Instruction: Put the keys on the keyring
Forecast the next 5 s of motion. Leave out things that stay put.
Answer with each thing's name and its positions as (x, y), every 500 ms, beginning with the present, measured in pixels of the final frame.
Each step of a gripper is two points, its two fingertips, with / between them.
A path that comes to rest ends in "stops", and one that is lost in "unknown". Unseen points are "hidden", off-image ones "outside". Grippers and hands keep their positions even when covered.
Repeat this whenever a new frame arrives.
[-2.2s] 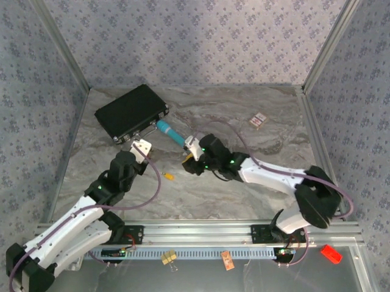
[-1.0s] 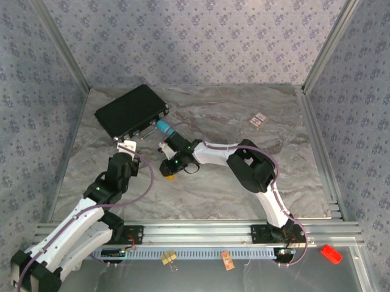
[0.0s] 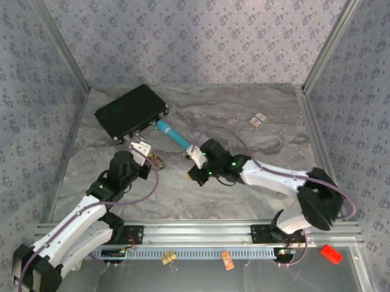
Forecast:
key with yellow tag: (191, 176) (210, 181) (203, 179) (197, 180) (194, 181) (194, 181) (194, 181) (198, 179) (210, 185) (216, 189) (213, 187)
keyring with keys: (156, 162) (178, 182) (185, 183) (188, 187) (189, 189) (188, 188) (188, 188) stops
robot's left gripper: (148, 154)/(149, 154) (180, 170)/(180, 170) (189, 177)/(189, 177) (190, 180)/(190, 180) (191, 181)/(191, 181) (190, 180)/(190, 180) (190, 179)/(190, 179) (188, 179)/(188, 179) stops
robot's right gripper: (189, 173)/(189, 173) (209, 176)/(209, 176) (203, 176)/(203, 176) (195, 181)/(195, 180) (193, 179)/(193, 179) (193, 176)/(194, 176) (194, 174)/(194, 174) (192, 175)/(192, 175) (214, 179)/(214, 179) (215, 180)/(215, 180) (210, 180)/(210, 180)

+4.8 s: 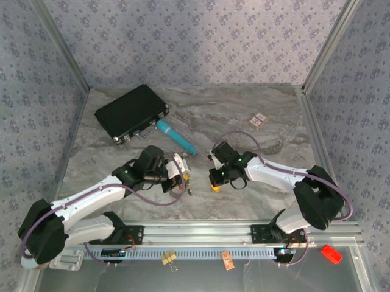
key with yellow tag: (215, 188) (211, 187) (210, 186) (210, 186) (209, 185) (208, 185) (208, 185) (209, 185) (207, 181) (201, 175) (195, 181)
robot's right gripper: (213, 180)/(213, 180) (207, 180)/(208, 180) (205, 181)/(207, 180) (205, 180)/(206, 180) (205, 180)/(206, 179) (204, 179)/(206, 179) (204, 179)/(206, 179) (205, 179)/(205, 179) (206, 175)/(206, 175) (201, 171)/(201, 171) (194, 176)/(194, 176)

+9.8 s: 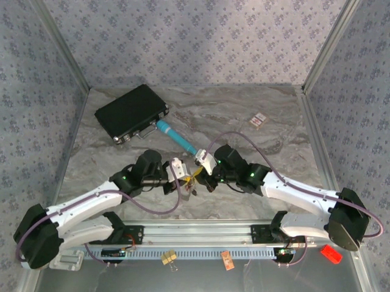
key with yellow tag: (191, 182) (188, 183) (188, 186) (186, 188) (186, 189) (188, 188) (193, 184) (187, 185) stops
robot's left gripper: (189, 178)/(189, 178) (188, 178)/(188, 178) (189, 181)/(189, 181) (190, 183)/(190, 183) (190, 185)/(190, 185) (187, 182)/(189, 187) (185, 178)/(186, 184) stops
robot's right gripper: (195, 175)/(195, 175) (196, 178)/(198, 175) (199, 181)/(201, 174) (196, 186)/(196, 180) (192, 186)/(192, 181) (191, 185)/(191, 185) (192, 182)/(192, 182) (189, 183)/(189, 183) (191, 185)/(191, 180) (190, 182)/(190, 182) (192, 181)/(192, 181)

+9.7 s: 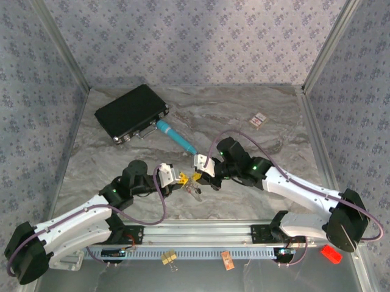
key with yellow tag: (185, 183) (186, 183) (186, 182) (186, 182) (186, 181) (185, 181) (184, 181) (186, 180) (183, 174) (183, 177) (184, 178)
robot's right gripper: (193, 178)/(193, 178) (193, 181)/(194, 176) (192, 179)/(192, 174) (190, 178)/(190, 178) (190, 177)/(190, 177) (189, 177)/(189, 177) (193, 180)/(193, 174) (190, 177)/(190, 176) (190, 177)/(190, 177) (189, 178)/(189, 177) (192, 177)/(193, 170)

